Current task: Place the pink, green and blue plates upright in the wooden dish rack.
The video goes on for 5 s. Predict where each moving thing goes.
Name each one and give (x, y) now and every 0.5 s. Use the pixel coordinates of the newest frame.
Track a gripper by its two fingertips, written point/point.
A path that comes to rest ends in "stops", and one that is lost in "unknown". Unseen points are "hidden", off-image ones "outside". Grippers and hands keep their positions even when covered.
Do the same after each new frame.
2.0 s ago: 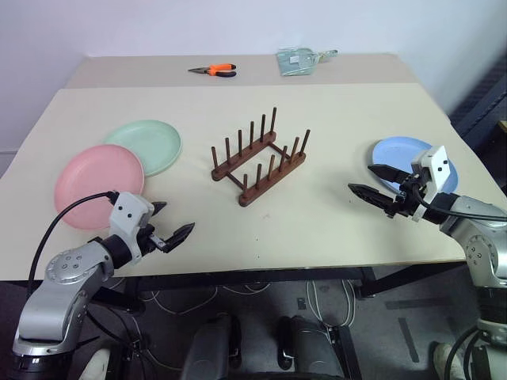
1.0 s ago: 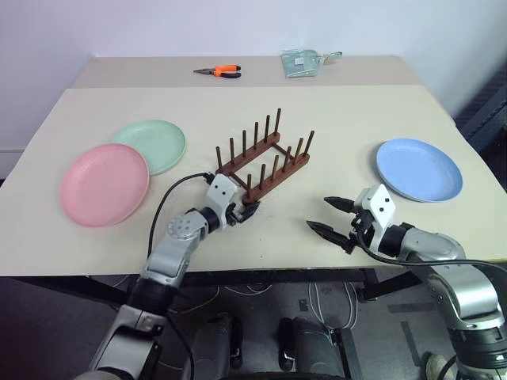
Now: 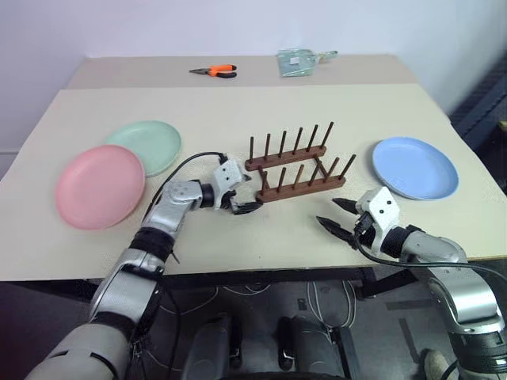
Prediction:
wooden dish rack: (297, 166) (292, 160) (288, 154) (290, 153) (295, 153) (295, 153) (292, 153) (288, 153) stops
pink plate: (100, 187) (97, 189) (94, 192) (96, 190) (101, 187) (143, 161) (211, 118) (257, 94) (312, 51) (335, 87) (337, 116)
left gripper: (252, 178)/(263, 203) (247, 176)/(258, 194) (241, 175)/(252, 185) (183, 194)/(195, 197) (104, 216)/(110, 210) (117, 186)/(120, 180) (165, 127)/(168, 123) (172, 102)/(181, 97) (116, 95)/(146, 92) (222, 181)/(240, 194) (215, 177)/(242, 195)
right gripper: (316, 216)/(332, 199) (318, 200)/(331, 187) (320, 184)/(331, 175) (290, 198)/(299, 176) (256, 211)/(263, 170) (246, 203)/(250, 160) (242, 186)/(242, 145) (256, 143)/(255, 134) (300, 90)/(308, 85) (332, 88)/(337, 89) (333, 93)/(337, 94)

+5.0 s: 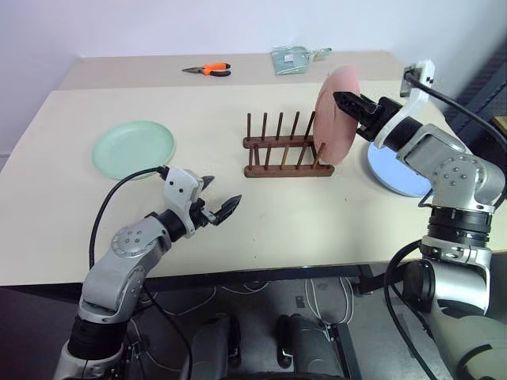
pink plate: (337, 116) (333, 120) (343, 123) (341, 122) (334, 121) (332, 120) (332, 120) (333, 120) (334, 124) stops
green plate: (133, 150) (131, 151) (148, 140) (186, 107) (252, 83) (262, 76) (298, 67) (300, 98) (297, 118) (297, 123) (301, 123)
left gripper: (215, 177)/(242, 195) (111, 169)/(124, 158) (121, 160)/(126, 154) (143, 124)/(148, 119) (180, 91)/(189, 83) (110, 72)/(143, 52) (187, 159)/(209, 166) (206, 177)/(226, 190) (210, 178)/(230, 191) (242, 186)/(260, 203) (242, 187)/(261, 204)
right gripper: (333, 93)/(337, 94) (351, 36)/(381, 14) (249, 183)/(263, 136) (255, 176)/(266, 133) (260, 147)/(263, 115) (269, 127)/(267, 120) (292, 84)/(297, 83) (293, 103)/(299, 103) (302, 116)/(317, 90) (383, 192)/(395, 168) (386, 184)/(393, 176)

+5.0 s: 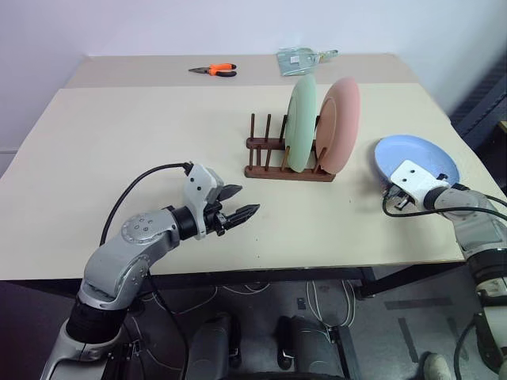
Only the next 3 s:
blue plate: (417, 165) (442, 4) (380, 37) (318, 70) (267, 91) (262, 105) (256, 120)
left gripper: (242, 187)/(261, 204) (236, 188)/(253, 204) (233, 186)/(250, 203) (229, 185)/(247, 201) stops
right gripper: (386, 184)/(393, 176) (402, 25)/(415, 18) (350, 44)/(361, 39) (299, 62)/(307, 59) (257, 73)/(263, 72) (252, 78)/(259, 77) (243, 80)/(257, 78)

